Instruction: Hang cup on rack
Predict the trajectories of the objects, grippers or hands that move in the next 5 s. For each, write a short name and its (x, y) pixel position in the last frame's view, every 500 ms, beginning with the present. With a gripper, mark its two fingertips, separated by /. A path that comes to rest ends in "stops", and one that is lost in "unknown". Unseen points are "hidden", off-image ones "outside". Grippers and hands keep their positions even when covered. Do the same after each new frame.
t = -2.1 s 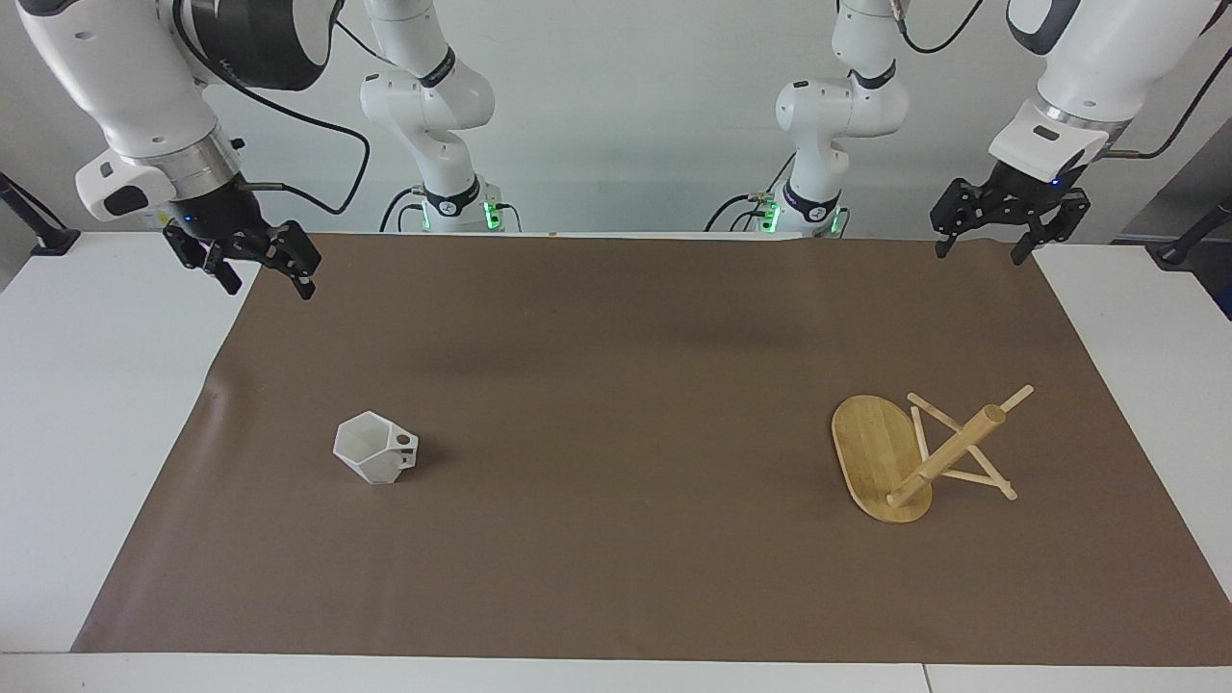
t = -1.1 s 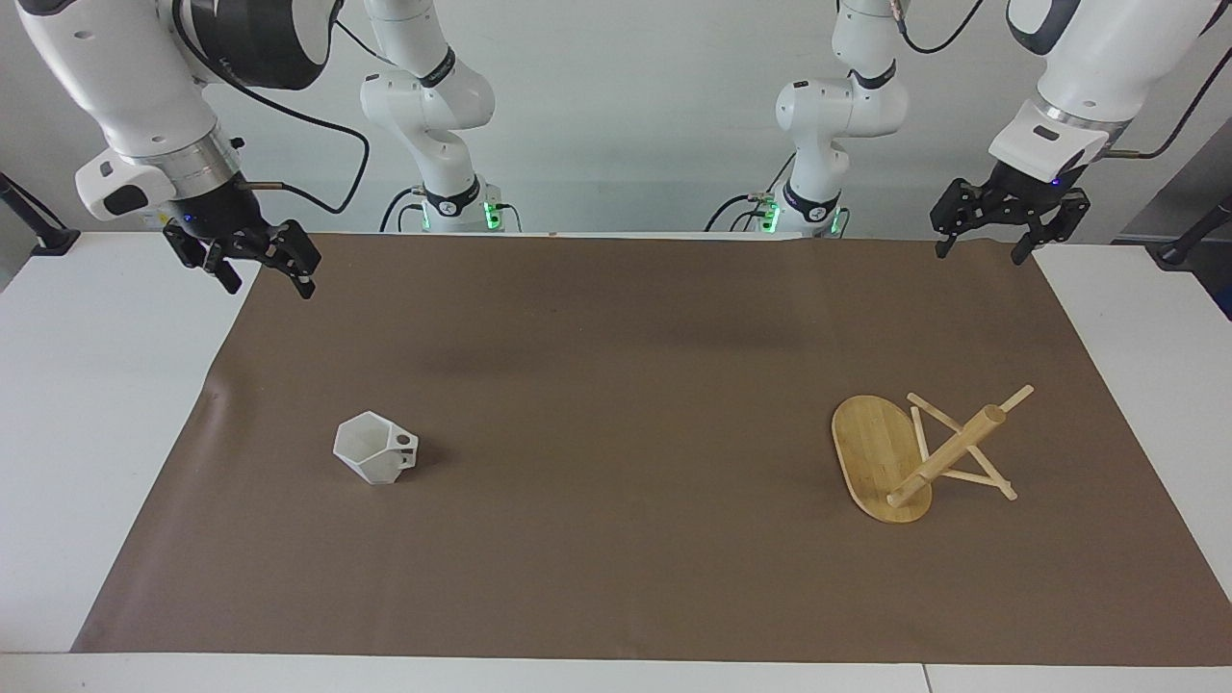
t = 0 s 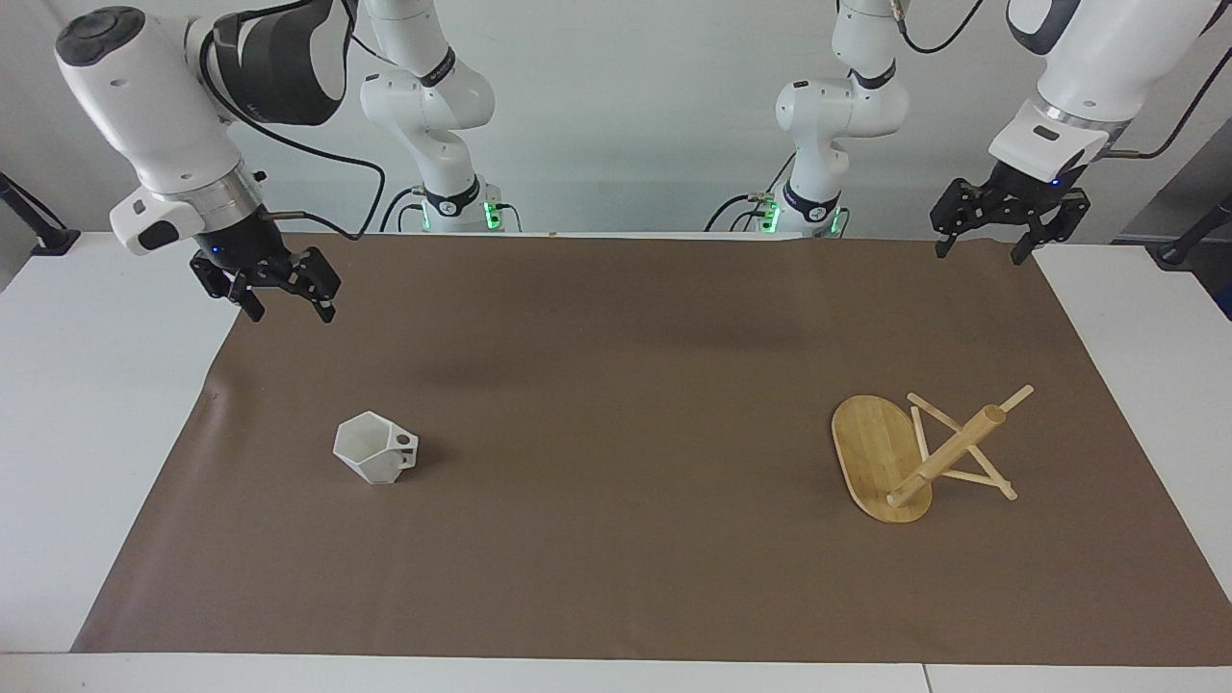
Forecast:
white hexagonal cup: (375, 447) (375, 447) (375, 447) (375, 447) (375, 447) (375, 447) (375, 447) (377, 448) (443, 421) (590, 368) (693, 324)
robot's left gripper: (945, 251)/(1016, 256) (945, 251)/(1016, 256) (945, 251)/(1016, 256) (945, 251)/(1016, 256) (945, 251)/(1016, 256) (945, 251)/(1016, 256) (945, 251)/(1016, 256) (945, 251)/(1015, 256) (934, 257)/(998, 252) (893, 253)/(937, 229) (836, 240)/(851, 203)
robot's right gripper: (261, 316)/(327, 317) (270, 336)/(334, 336) (291, 402)/(350, 401) (294, 427)/(352, 426) (303, 439)/(357, 439) (313, 444)/(359, 444) (340, 448)/(346, 447) (344, 448)/(346, 448) (407, 423)/(409, 423) (562, 372)/(564, 372) (660, 333)/(662, 332)

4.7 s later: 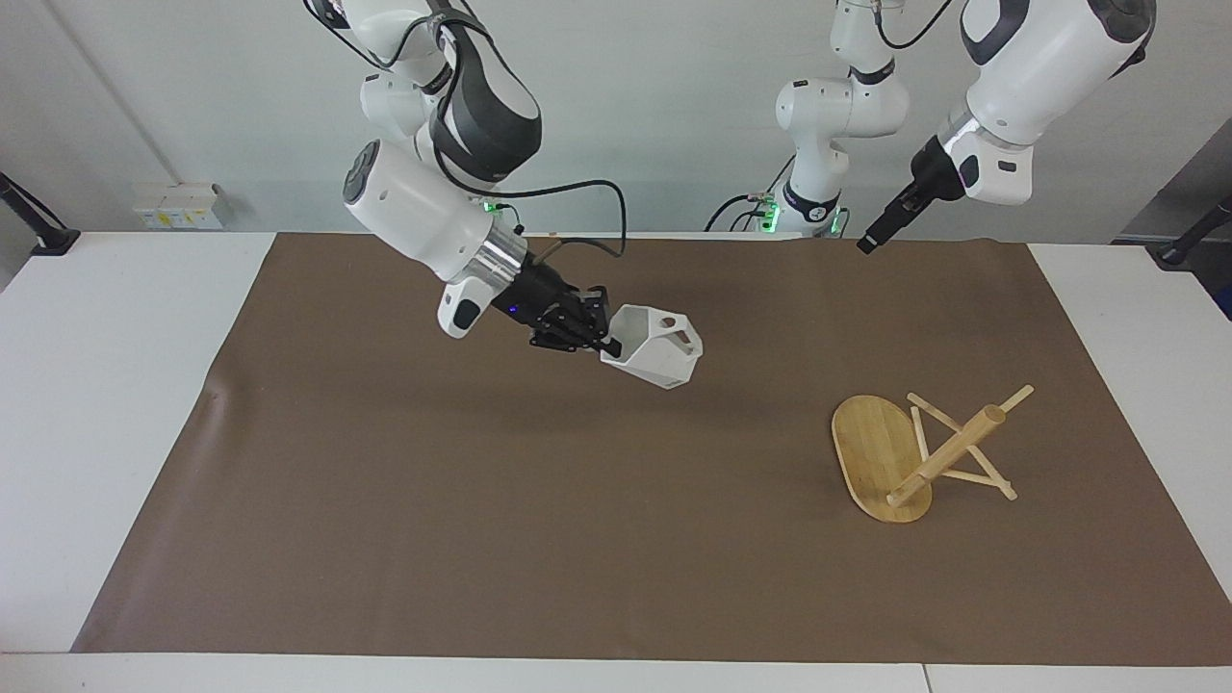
white hexagonal cup: (651, 346) (726, 307) (781, 274) (805, 253) (812, 246) (814, 244) (814, 244) (813, 244) (809, 243) (807, 251) (823, 294)
robot's left gripper: (866, 247)/(896, 216) (833, 249)/(833, 208) (861, 274)/(832, 228) (892, 290)/(854, 241) (880, 287)/(844, 237) (849, 282)/(819, 232) (842, 281)/(814, 233) (836, 282)/(815, 245) (833, 281)/(812, 245) (835, 283)/(814, 247) (854, 313)/(825, 274)
robot's right gripper: (616, 354)/(617, 353) (686, 318)/(688, 317) (747, 285)/(749, 284) (769, 265)/(771, 264) (775, 259)/(777, 257) (775, 259)/(777, 257) (775, 259)/(777, 258) (773, 261)/(778, 257) (748, 279)/(775, 259) (578, 371)/(628, 350) (422, 384)/(484, 370)

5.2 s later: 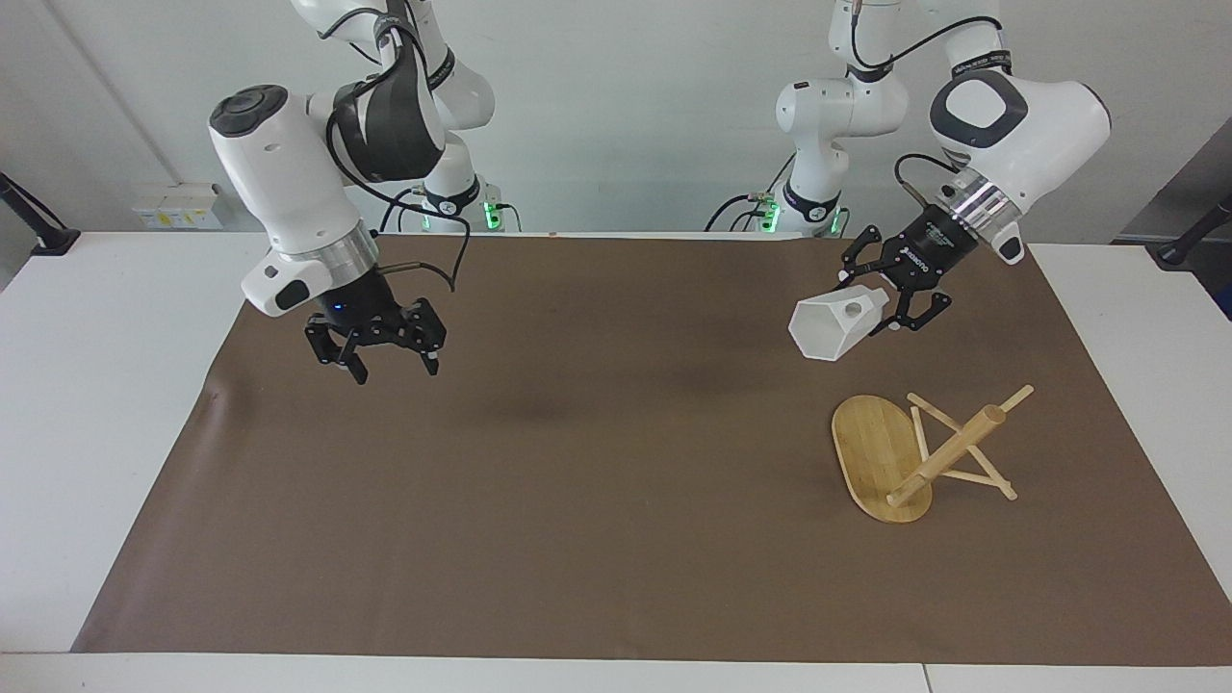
white hexagonal cup: (837, 323) (849, 360) (851, 379) (868, 395) (874, 405) (882, 413) (901, 420) (916, 428) (915, 433) (918, 446) (918, 445)
robot's left gripper: (870, 333)/(835, 297) (881, 366)/(841, 335) (885, 382)/(842, 354) (901, 395)/(855, 369) (906, 404)/(861, 378) (911, 410)/(865, 386) (926, 415)/(880, 394) (935, 420)/(888, 401) (937, 422)/(890, 404) (944, 420)/(883, 397) (936, 405)/(878, 376)
robot's right gripper: (369, 379)/(434, 371) (302, 355)/(367, 353) (269, 299)/(335, 300) (258, 268)/(323, 275) stops

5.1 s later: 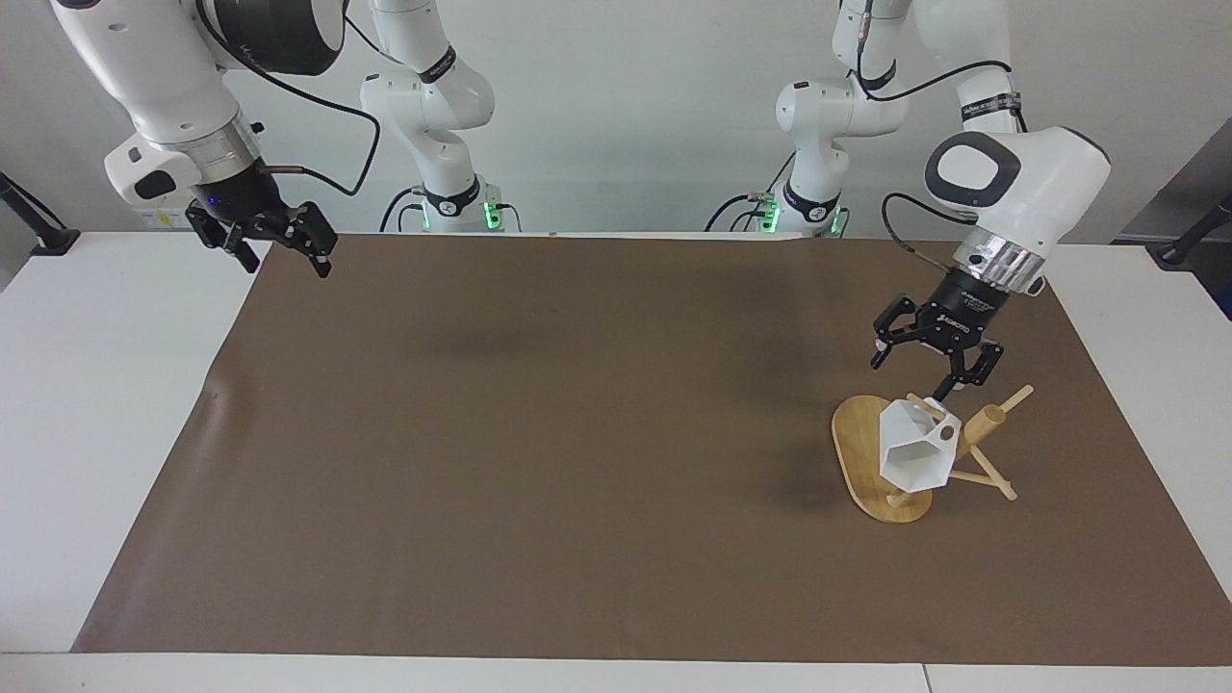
robot's left gripper: (938, 400)/(879, 370) (948, 356)/(889, 322) (979, 339)/(921, 301) (984, 327)/(956, 289) (980, 298)/(1006, 272) (967, 253)/(1026, 241) (951, 242)/(1016, 237) stops

